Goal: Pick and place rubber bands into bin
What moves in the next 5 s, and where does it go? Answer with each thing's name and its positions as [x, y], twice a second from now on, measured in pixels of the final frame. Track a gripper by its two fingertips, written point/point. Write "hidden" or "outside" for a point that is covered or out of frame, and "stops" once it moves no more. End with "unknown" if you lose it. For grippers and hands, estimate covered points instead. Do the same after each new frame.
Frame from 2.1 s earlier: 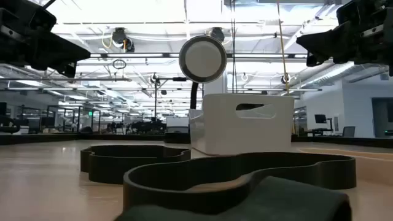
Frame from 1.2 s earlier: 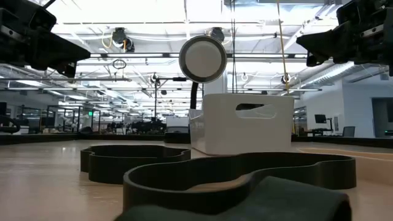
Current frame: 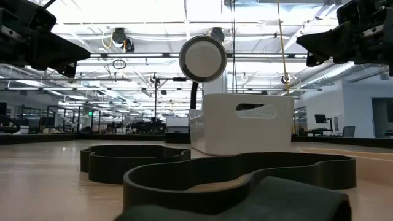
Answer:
robot's left gripper: [89, 55]/[87, 53] [89, 55]/[87, 54] [89, 55]/[87, 54] [91, 42]/[88, 40] stops
robot's right gripper: [301, 53]/[301, 53] [301, 53]/[301, 53] [301, 53]/[301, 53] [301, 53]/[301, 53] [300, 43]/[300, 43] [289, 14]/[284, 18] [329, 11]/[300, 25] outside/[352, 104] outside/[379, 132] outside outside

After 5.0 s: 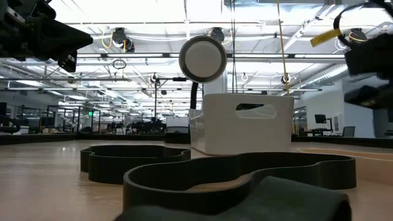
tan rubber band: hidden hidden hidden [324, 63] [294, 46] [264, 29] [249, 54] [243, 107] [253, 113] hidden hidden
robot's right gripper: outside [309, 30]/[309, 30] [301, 5]/[301, 5] [317, 47]/[317, 47] [298, 3]/[298, 3] [260, 2]/[260, 2] [228, 52]/[228, 52] [235, 98]/[235, 98] [240, 104]/[239, 104] [246, 103]/[243, 102] [253, 32]/[253, 33]

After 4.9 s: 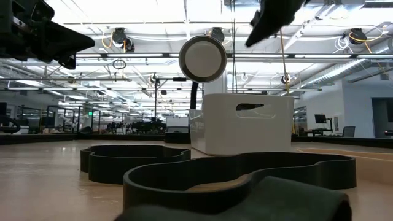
black rubber band: [134, 163] [134, 163] [134, 163] [134, 163] [134, 163] [134, 163] [134, 163] [131, 162] [111, 94] [102, 52] [114, 63]
robot's left gripper: [94, 43]/[92, 41] [94, 45]/[92, 43] [94, 45]/[92, 44] [96, 55]/[95, 54] [123, 68]/[122, 67] [144, 108]/[128, 105] [151, 153]/[131, 160] [135, 157]/[133, 158] [138, 33]/[137, 33] [114, 42]/[114, 42] [125, 40]/[125, 40]
robot's right gripper: [249, 45]/[249, 45] outside [298, 22]/[298, 22] [293, 35]/[293, 35] [288, 46]/[288, 46] [289, 47]/[289, 47] [288, 48]/[288, 48] stops

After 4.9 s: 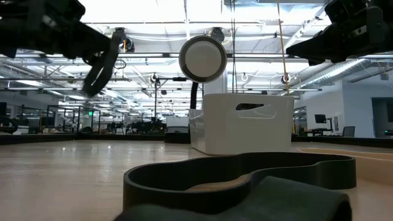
black rubber band: [103, 66] [159, 49] [197, 78] [215, 104] [221, 104] [236, 95] [252, 86] [253, 98] [251, 112] hidden hidden
robot's left gripper: [119, 44]/[119, 44] [167, 29]/[167, 29] [222, 51]/[222, 51] [232, 95]/[232, 95] [241, 86]/[241, 86] [253, 67]/[253, 67] [261, 49]/[261, 49] [240, 95]/[240, 95] [242, 88]/[243, 88] [180, 2]/[180, 2] outside

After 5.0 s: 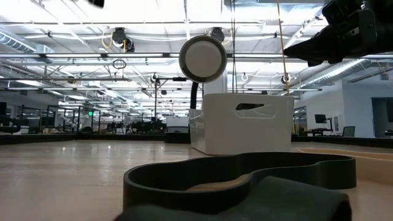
tan rubber band: [359, 165] [359, 165] [359, 165] [359, 165] [359, 165] [359, 165] [356, 156] [343, 112] [322, 69] [308, 52] [292, 43]
robot's left gripper: outside [101, 38]/[101, 38] [98, 50]/[97, 50] stops
robot's right gripper: [286, 51]/[286, 51] [286, 52]/[286, 52] [284, 28]/[281, 29] [283, 6]/[264, 14] [336, 70]/[302, 84] [377, 169]/[347, 161] [376, 190]/[359, 183] [302, 48]/[302, 48] outside [299, 37]/[299, 37] [281, 23]/[281, 23]

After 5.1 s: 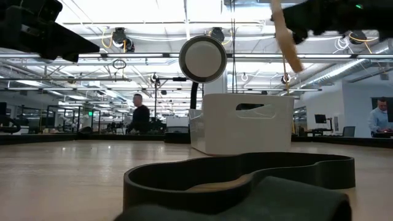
tan rubber band: [285, 34] [229, 77] [239, 106] hidden hidden hidden hidden hidden hidden hidden hidden
robot's left gripper: [99, 49]/[98, 48] [100, 51]/[98, 50] [100, 52]/[98, 52] [100, 53]/[99, 52] [100, 60]/[98, 59] [105, 64]/[105, 64] [58, 72]/[26, 64] outside outside outside outside
robot's right gripper: [271, 18]/[271, 18] [227, 59]/[227, 59] [233, 92]/[232, 94] [237, 49]/[232, 56] [266, 28]/[265, 28] [280, 42]/[280, 42] [279, 48]/[279, 48] [279, 49]/[279, 49] [279, 49]/[279, 49] [281, 53]/[281, 53] [281, 53]/[281, 53]

